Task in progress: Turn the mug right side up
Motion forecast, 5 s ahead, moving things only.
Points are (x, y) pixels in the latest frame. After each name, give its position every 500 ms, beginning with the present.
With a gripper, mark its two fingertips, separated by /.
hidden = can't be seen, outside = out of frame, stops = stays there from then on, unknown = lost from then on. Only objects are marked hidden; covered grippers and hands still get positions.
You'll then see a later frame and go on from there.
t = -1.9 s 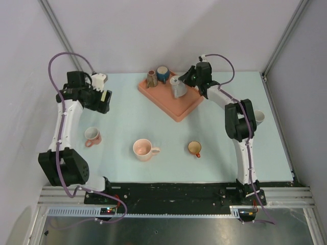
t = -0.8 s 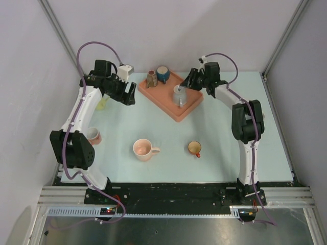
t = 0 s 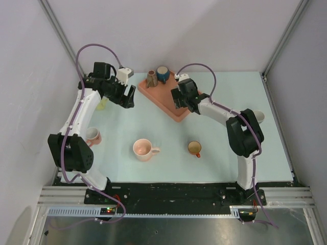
pale grey footed mug: hidden (179, 96) (176, 68) (158, 58) (149, 57) (139, 70) (124, 99) (115, 119) stops
robot's left gripper: (121, 99)/(134, 106) (119, 98)/(132, 105) (119, 87)/(133, 92) (134, 64)/(144, 69) (144, 61)/(146, 61) (145, 67)/(145, 67) (115, 107)/(115, 107) (117, 122)/(118, 123) (111, 116)/(121, 123) (109, 105)/(121, 112) (107, 102)/(119, 107)
robot's right gripper: (178, 103)/(190, 99) (182, 103)/(183, 103) (178, 87)/(179, 87) (155, 67)/(156, 67) (145, 71)/(145, 70) (138, 84)/(143, 84) (150, 111)/(160, 110) (164, 102)/(178, 102) (166, 86)/(180, 82) (161, 80)/(171, 78) (168, 70)/(173, 73)

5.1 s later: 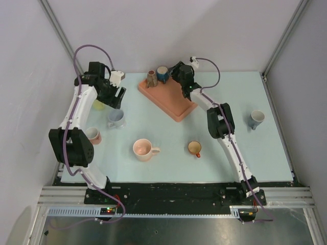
brown striped mug: (152, 79) (152, 79) (152, 79) (152, 79) (152, 79) (152, 79) (152, 79) (152, 79) hidden (156, 81) (160, 84)
robot's left gripper: (107, 102)/(119, 108) (107, 102)/(119, 108) (107, 101)/(119, 107) (107, 101)/(120, 106) (107, 101)/(120, 106) (109, 97)/(121, 102) (133, 73)/(142, 78) (143, 80)/(150, 83) (149, 84)/(152, 89) (149, 86)/(149, 86) (153, 93)/(153, 93)
robot's right gripper: (169, 70)/(174, 73) (160, 76)/(165, 81) (162, 82)/(164, 85) (169, 84)/(174, 86) (147, 75)/(160, 72) (144, 76)/(156, 76) (164, 63)/(177, 66) (186, 67)/(202, 69) (193, 70)/(210, 70) (196, 71)/(214, 70) (191, 75)/(208, 73)

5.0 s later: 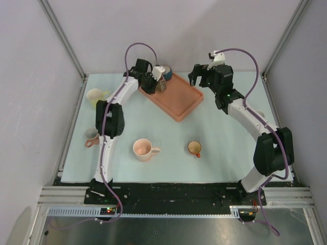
brown striped mug: (160, 84) (165, 74) (169, 63) (171, 62) (172, 59) (171, 57) (190, 66) (219, 90) (231, 103) (233, 106) (233, 106)
robot's left gripper: (154, 93)/(154, 93) (161, 86)/(161, 86) (165, 74)/(165, 74) (166, 75)/(166, 75) (167, 72)/(167, 72) (170, 71)/(170, 71) (155, 67)/(167, 74) (144, 69)/(158, 76) (151, 84)/(164, 90) (159, 75)/(170, 79) (159, 66)/(170, 76)
robot's right gripper: (189, 75)/(206, 74) (182, 79)/(193, 81) (180, 69)/(187, 75) (174, 58)/(179, 63) (173, 56)/(174, 63) (174, 54)/(174, 55) (185, 66)/(185, 66) (219, 87)/(219, 87) (227, 107)/(229, 107) (223, 106)/(235, 107) (225, 103)/(238, 104)

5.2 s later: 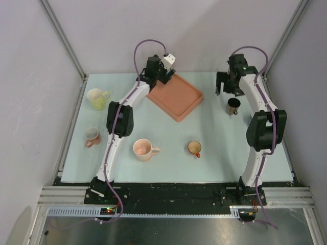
dark blue mug: hidden (166, 73) (165, 73) (165, 73) (163, 76) (158, 82) hidden hidden (155, 85) (158, 83) (166, 70)
salmon plastic tray: (171, 95) (171, 95) (171, 95) (171, 95) (170, 97) (166, 103) (164, 105) stops
robot's left gripper: (156, 66)/(167, 76) (145, 64)/(158, 70) (136, 71)/(149, 76) (125, 71)/(139, 74) (126, 72)/(140, 75) (131, 80)/(144, 81) (142, 86)/(155, 88) (152, 90)/(162, 92) (153, 92)/(156, 93) (153, 91)/(154, 92) (162, 75)/(163, 75)
robot's right gripper: (218, 94)/(235, 95) (180, 56)/(191, 61) (163, 74)/(171, 80) (153, 105)/(164, 99) (163, 109)/(164, 108) (158, 122)/(160, 119) (173, 102)/(188, 97) (191, 101)/(208, 98) (199, 97)/(216, 95) (196, 95)/(212, 93) (183, 76)/(192, 79)

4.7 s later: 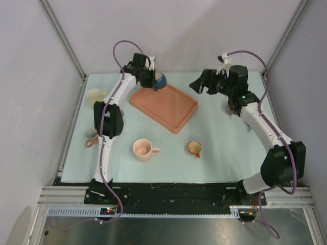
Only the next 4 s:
dark blue mug: (159, 81) (172, 61) (181, 67) (194, 85) (221, 131) (225, 143) stops
robot's left gripper: (156, 88)/(157, 88) (167, 71)/(168, 71) (175, 73)/(176, 73) (158, 76)/(170, 76) (135, 76)/(150, 80) (132, 75)/(148, 81) (124, 73)/(141, 79) (86, 121)/(107, 125) (93, 133)/(112, 133)
robot's right gripper: (190, 85)/(203, 84) (180, 69)/(185, 74) (176, 60)/(176, 62) (186, 78)/(187, 79) (215, 139)/(217, 139) (213, 144)/(220, 145) (216, 124)/(234, 125) (220, 128)/(238, 130) (224, 135)/(242, 139)

